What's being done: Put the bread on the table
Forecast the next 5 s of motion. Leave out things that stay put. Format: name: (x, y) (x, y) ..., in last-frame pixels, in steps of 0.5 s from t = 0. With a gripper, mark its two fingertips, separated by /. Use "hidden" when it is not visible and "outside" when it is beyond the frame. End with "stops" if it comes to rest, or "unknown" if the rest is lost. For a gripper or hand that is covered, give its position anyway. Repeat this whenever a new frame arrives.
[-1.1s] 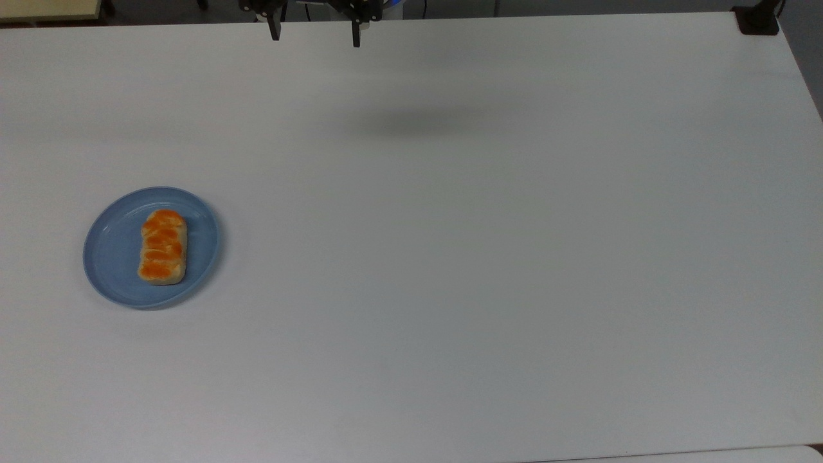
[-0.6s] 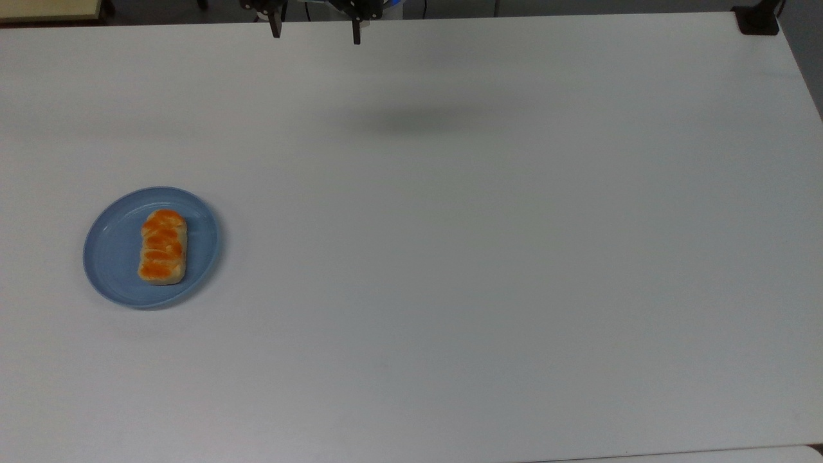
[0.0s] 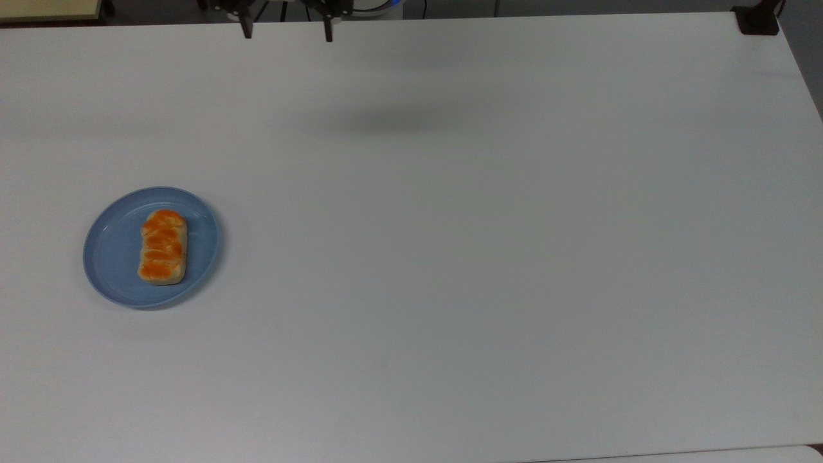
golden bread loaf: (163, 247) (163, 247) (163, 247) (163, 247) (163, 249) (158, 253) (154, 256) (153, 257) (144, 254) (197, 252) (307, 254)
gripper: (253, 32)/(327, 35) (164, 89)/(235, 89) (118, 153)/(182, 156) (115, 206)/(176, 210) (120, 226)/(179, 230) (114, 231)/(173, 237) (114, 226)/(172, 233) (130, 244)/(185, 252) (144, 254)/(160, 256) (187, 240)/(206, 241) (300, 249)/(320, 249)

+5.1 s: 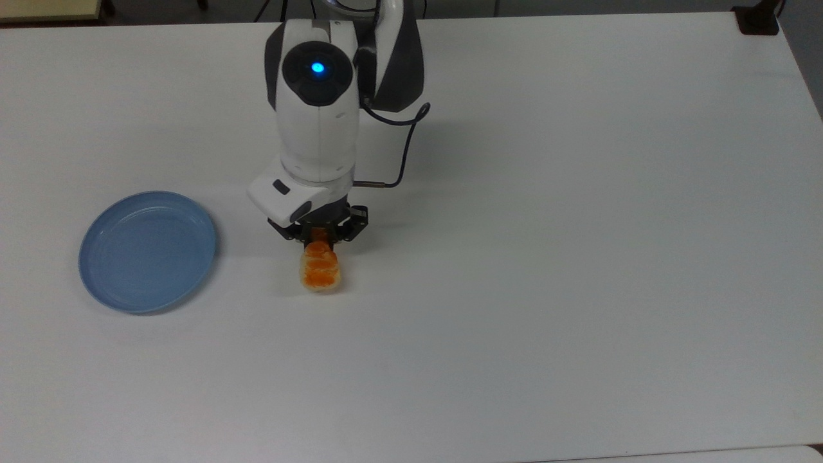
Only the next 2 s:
gripper: (307, 249)/(327, 249) (301, 244)/(358, 246) (309, 196)/(373, 199) (296, 61)/(367, 69) (301, 44)/(373, 50)

